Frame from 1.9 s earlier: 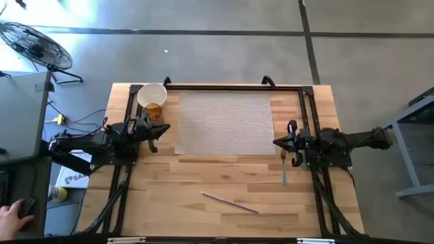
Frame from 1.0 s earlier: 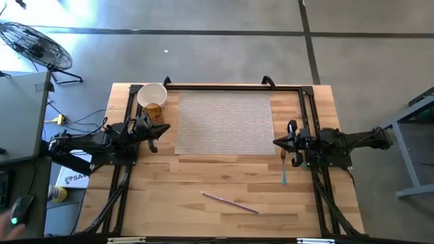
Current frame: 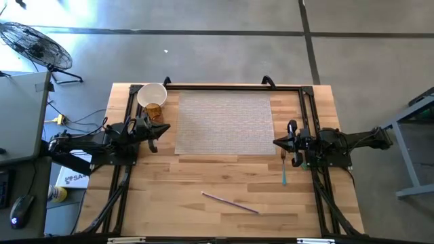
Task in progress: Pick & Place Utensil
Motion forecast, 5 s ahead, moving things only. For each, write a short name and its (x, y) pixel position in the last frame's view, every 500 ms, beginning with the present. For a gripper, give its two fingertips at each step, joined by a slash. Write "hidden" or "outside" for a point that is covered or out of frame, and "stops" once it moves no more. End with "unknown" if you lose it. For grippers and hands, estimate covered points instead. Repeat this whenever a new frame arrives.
robot's left gripper: (171, 127)/(171, 127) (170, 127)/(170, 127) (166, 110)/(166, 110) (171, 94)/(171, 95) (166, 85)/(171, 86) (165, 91)/(170, 93) (165, 91)/(170, 93) (162, 94)/(168, 95) stops

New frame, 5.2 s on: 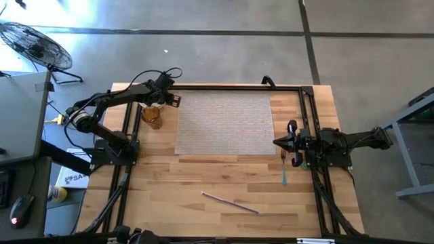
white bowl: (152, 96) (152, 96) (152, 96) (152, 96) (152, 94) (161, 94) (178, 95) (206, 103) (222, 110) (226, 112) (225, 113)
robot's left gripper: (164, 96)/(169, 98) (163, 95)/(169, 97) (164, 95)/(170, 97) (163, 97)/(168, 99) (165, 98)/(166, 98) (169, 97)/(169, 97) (188, 97)/(188, 98) (214, 117)/(214, 117) (229, 122)/(229, 122) (229, 125)/(229, 125) (228, 126)/(228, 126)

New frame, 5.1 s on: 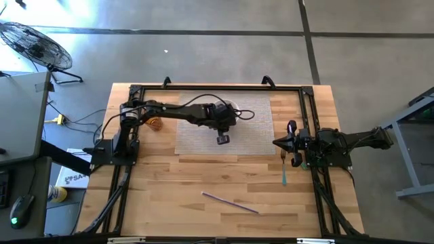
amber cup: (152, 119) (152, 119) (152, 119) (152, 119) (152, 119) (152, 119) (153, 118) (155, 117) (157, 115) stops
robot's left gripper: (228, 126)/(228, 126) (226, 121)/(228, 129) (202, 134)/(206, 143) (163, 145)/(178, 152) (153, 141)/(170, 143) (148, 133)/(164, 131) (152, 127)/(167, 126) (152, 122)/(167, 121) (152, 117)/(167, 115) stops

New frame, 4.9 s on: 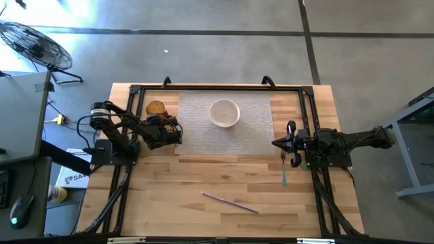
amber cup: (157, 113) (165, 114) (174, 128) (183, 142) (188, 151) (189, 151) (190, 152) (191, 153) stops
robot's left gripper: (153, 114)/(166, 112) (162, 114)/(176, 115) (187, 124)/(196, 135) (196, 146)/(197, 163) (197, 147)/(197, 164) (199, 148)/(199, 165) (199, 149)/(199, 165) (198, 150)/(199, 166) (199, 149)/(199, 165) (203, 151)/(202, 168) (203, 150)/(203, 167)
robot's right gripper: (272, 143)/(272, 143) (272, 143)/(272, 143) (272, 143)/(272, 143) (273, 141)/(273, 141) (280, 131)/(280, 131) (268, 145)/(268, 145) (239, 159)/(239, 155) (219, 164)/(219, 148) (203, 166)/(205, 149) (198, 168)/(199, 151) (197, 168)/(199, 151)

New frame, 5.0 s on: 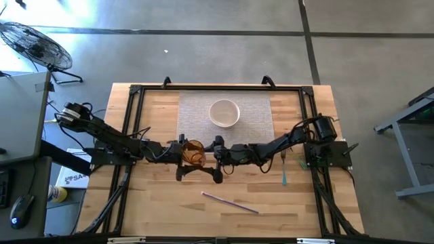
amber cup: (194, 153) (197, 155) (199, 153) (203, 148) (219, 155) (226, 159) (226, 160) (227, 158) (227, 158) (243, 137) (261, 110)
robot's left gripper: (203, 150)/(203, 167) (207, 152)/(206, 169) (208, 152)/(208, 170) (201, 151)/(201, 169) (201, 149)/(202, 167) (210, 148)/(212, 166) (215, 149)/(217, 163) (215, 150)/(217, 161) (213, 155)/(214, 166) (215, 152)/(215, 163) (210, 151)/(211, 162)
robot's right gripper: (197, 168)/(199, 151) (197, 168)/(199, 152) (197, 165)/(199, 151) (200, 159)/(203, 146) (220, 162)/(222, 147) (224, 173)/(225, 158) (224, 173)/(225, 158) (224, 170)/(225, 156) (225, 171)/(226, 157) (239, 145)/(246, 133) (255, 115)/(266, 109)

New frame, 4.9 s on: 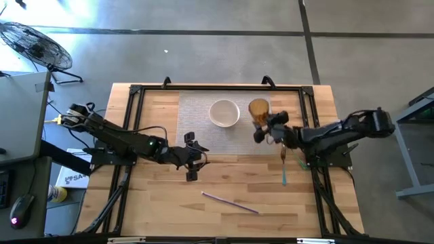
amber cup: (260, 113) (265, 101) (264, 102) (265, 102) (265, 103) (265, 105) (265, 108) stops
robot's left gripper: (209, 151)/(210, 162) (209, 152)/(210, 163) (208, 154)/(208, 165) (206, 161)/(206, 172) (206, 160)/(206, 171) (205, 160)/(205, 171) (205, 160)/(205, 171) (204, 157)/(205, 168) (197, 144)/(200, 152) (193, 138)/(198, 145) (194, 137)/(198, 144)
robot's right gripper: (253, 120)/(264, 113) (257, 108)/(268, 105) (255, 108)/(266, 107) (254, 111)/(265, 108) (253, 113)/(265, 110) (253, 116)/(266, 112) (255, 119)/(267, 115) (259, 125)/(271, 120) (260, 140)/(270, 133) (257, 146)/(267, 139) (261, 141)/(271, 132)

